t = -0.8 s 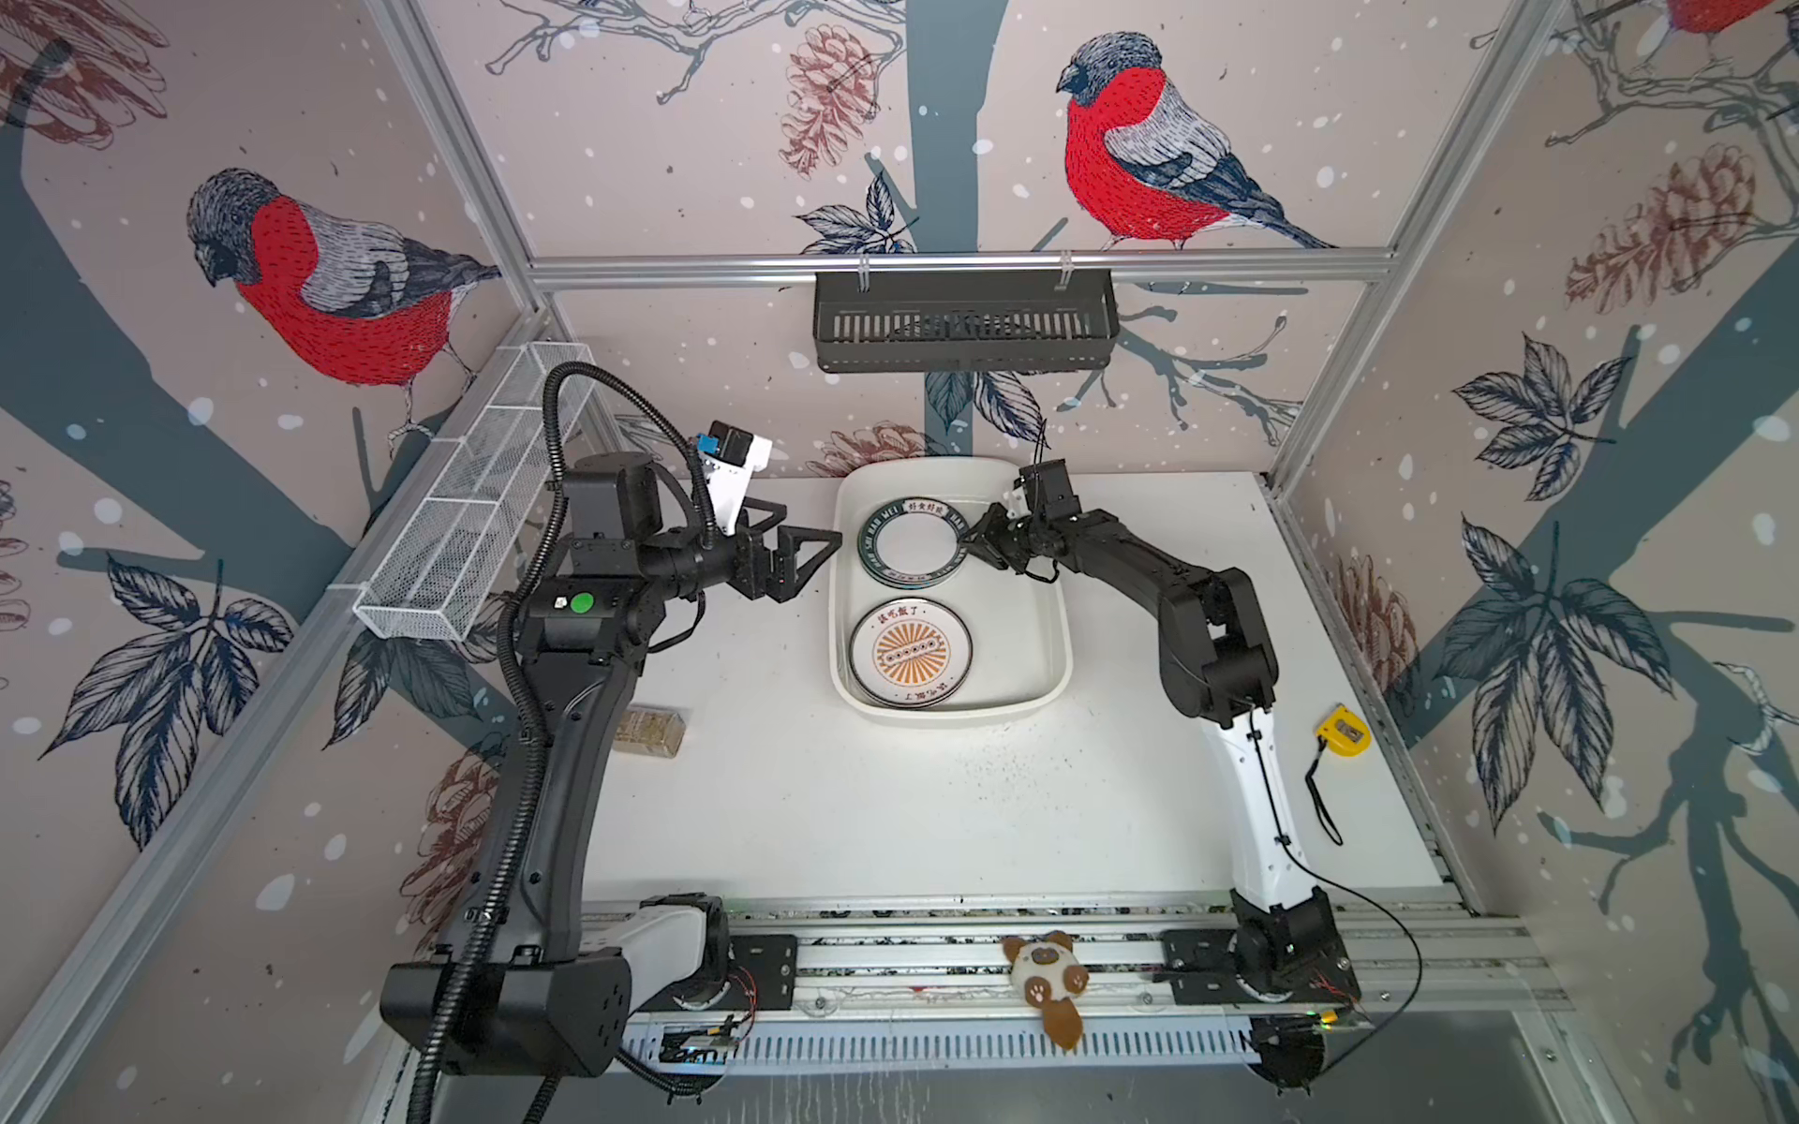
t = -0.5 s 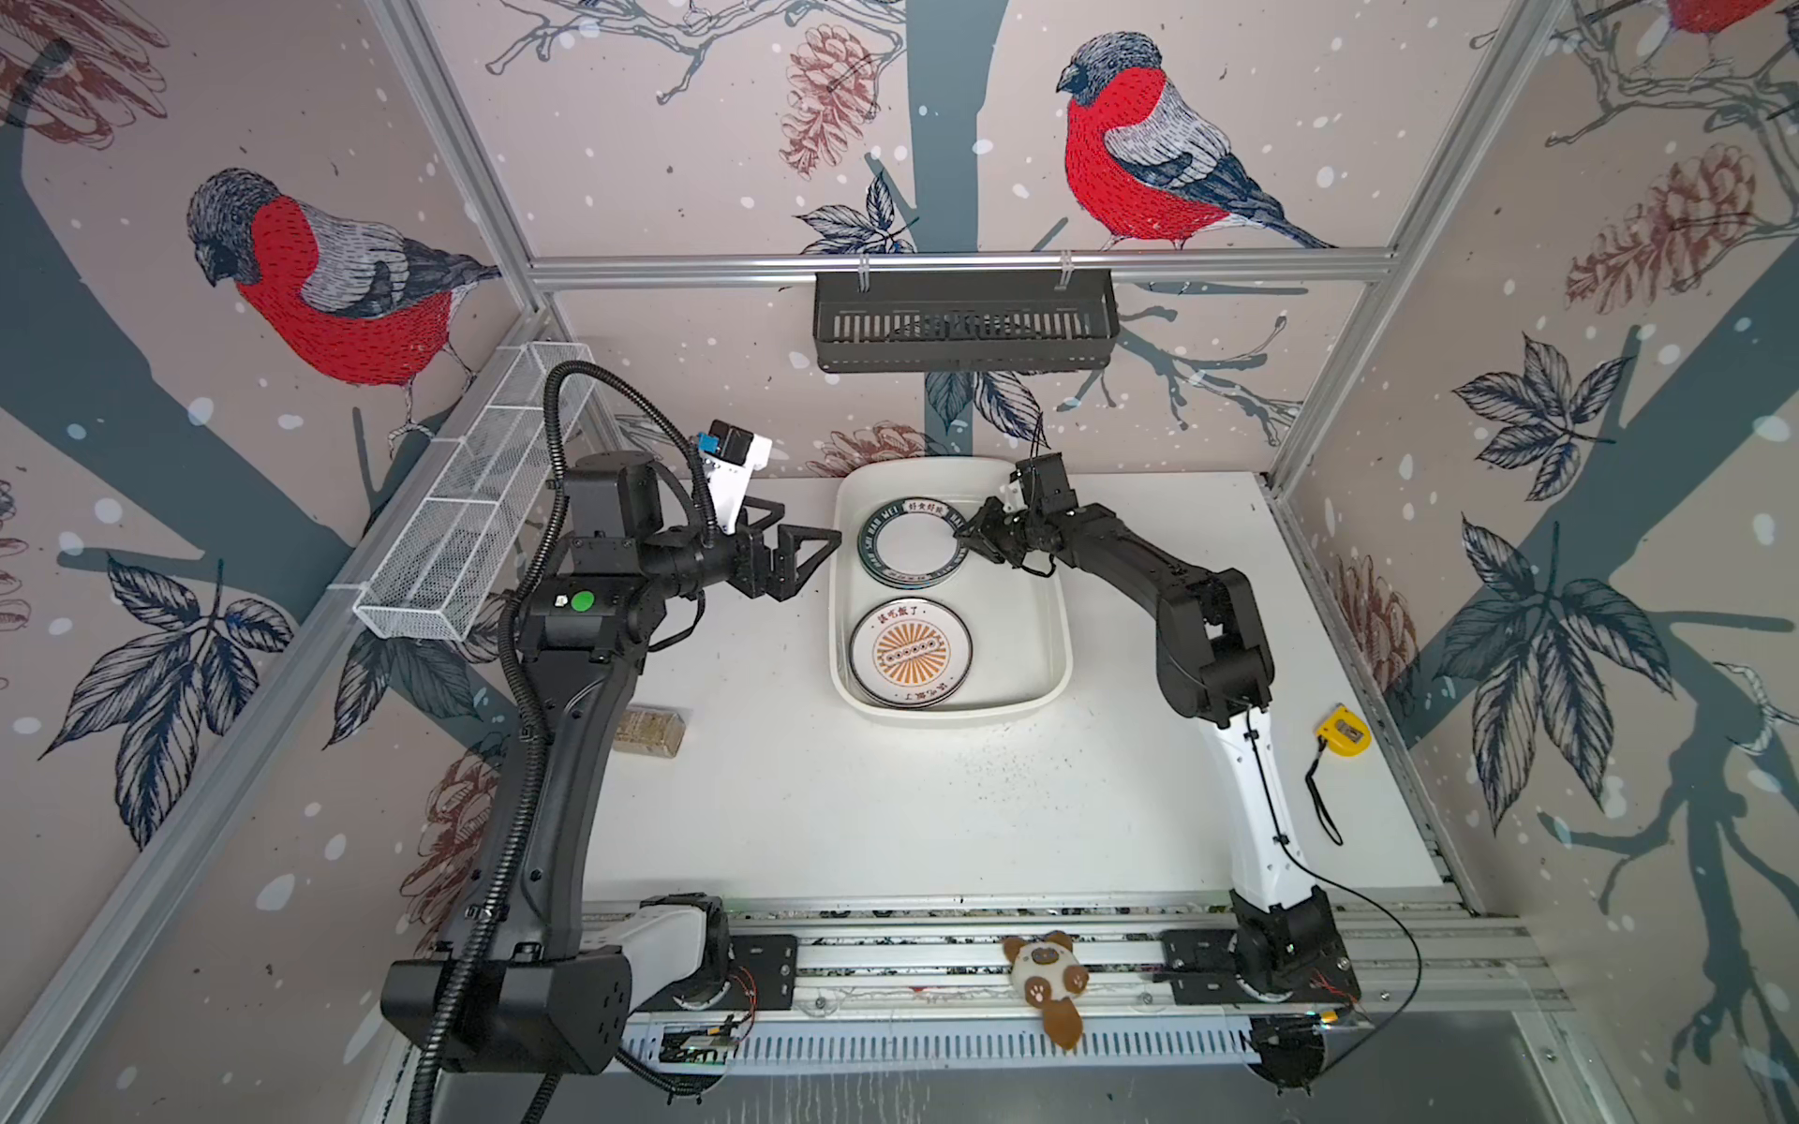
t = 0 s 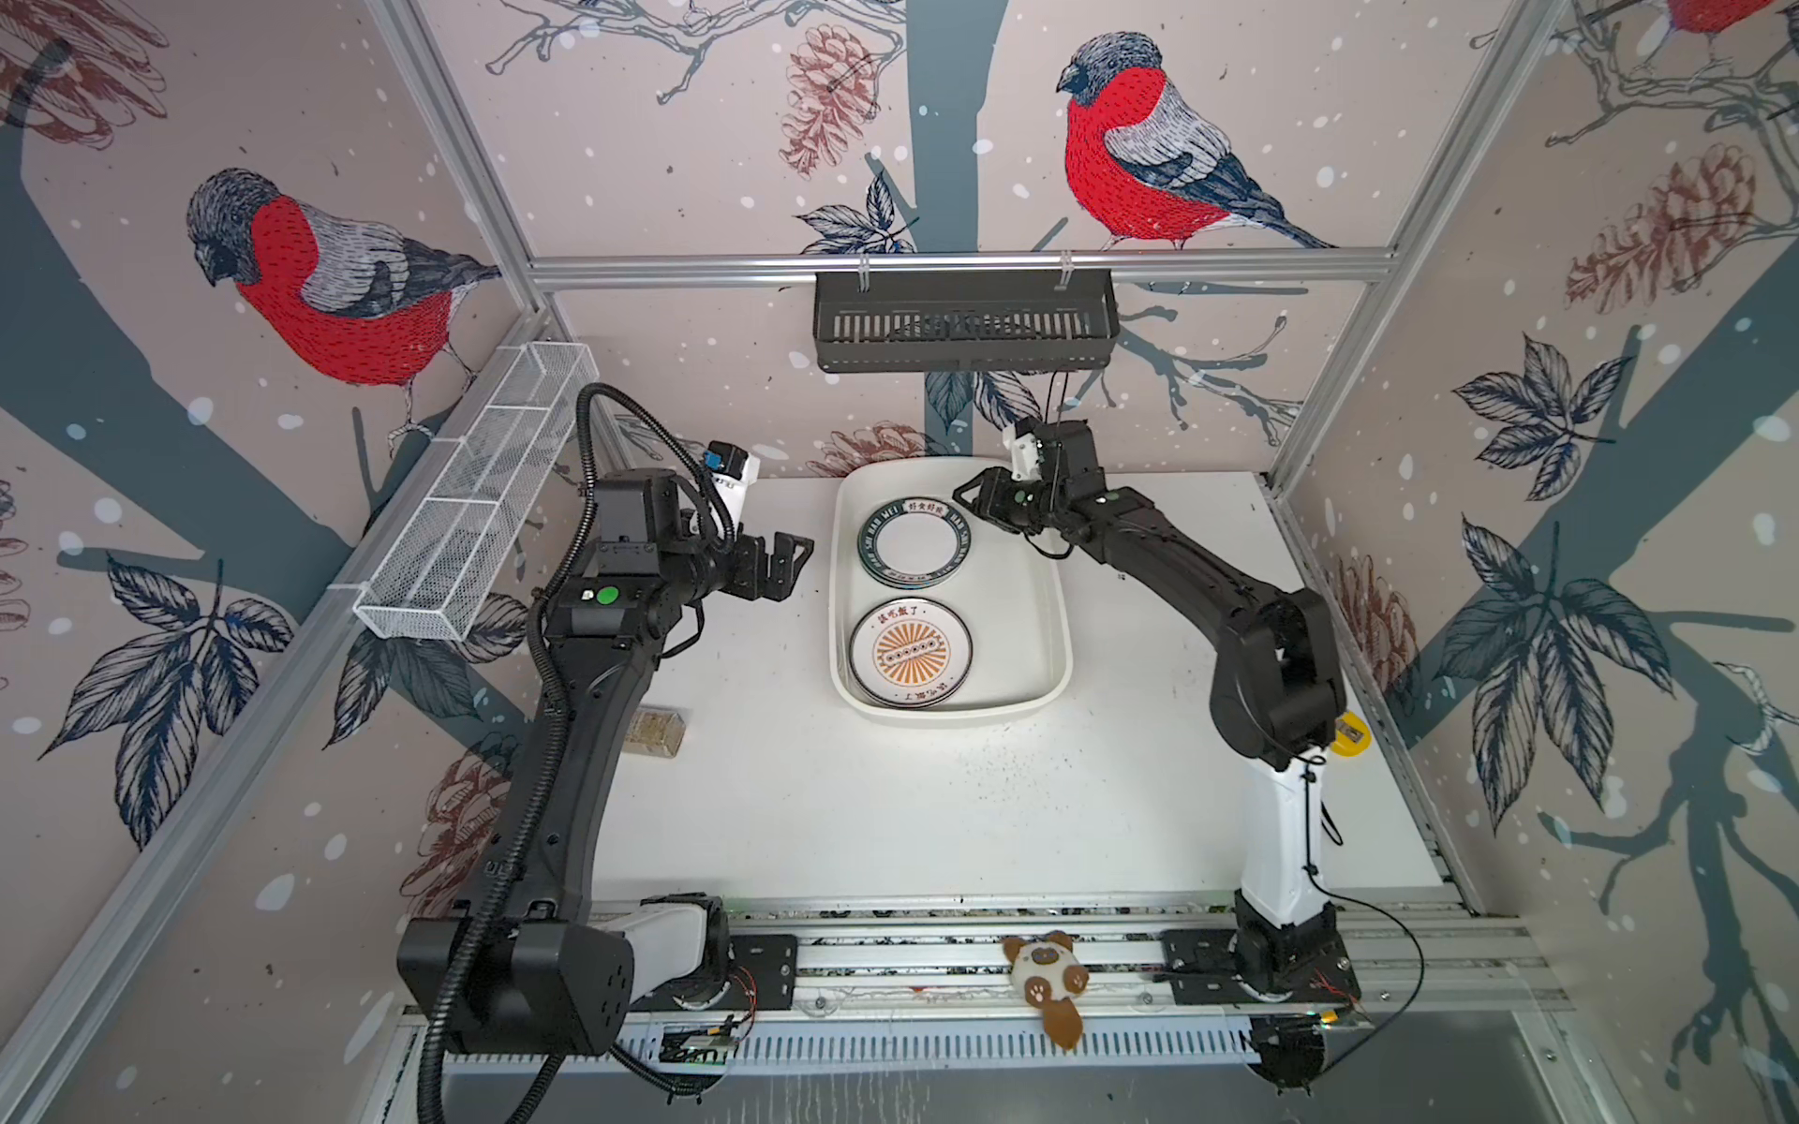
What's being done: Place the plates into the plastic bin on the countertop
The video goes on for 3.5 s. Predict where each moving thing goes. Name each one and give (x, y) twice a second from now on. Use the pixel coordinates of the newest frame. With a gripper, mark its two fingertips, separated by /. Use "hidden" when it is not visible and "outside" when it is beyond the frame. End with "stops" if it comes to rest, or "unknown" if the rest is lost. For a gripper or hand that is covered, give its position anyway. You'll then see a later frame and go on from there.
robot's left gripper: (743, 527)/(810, 546) (709, 571)/(780, 574) (690, 619)/(759, 614) (666, 639)/(735, 629) (690, 645)/(758, 640) (700, 639)/(769, 642) stops
robot's right gripper: (955, 494)/(971, 502) (1067, 510)/(1115, 529) (1141, 552)/(1206, 567) (1186, 619)/(1258, 634) (1213, 624)/(1285, 646) (1207, 634)/(1278, 654) (1193, 620)/(1264, 633) (1189, 621)/(1260, 632)

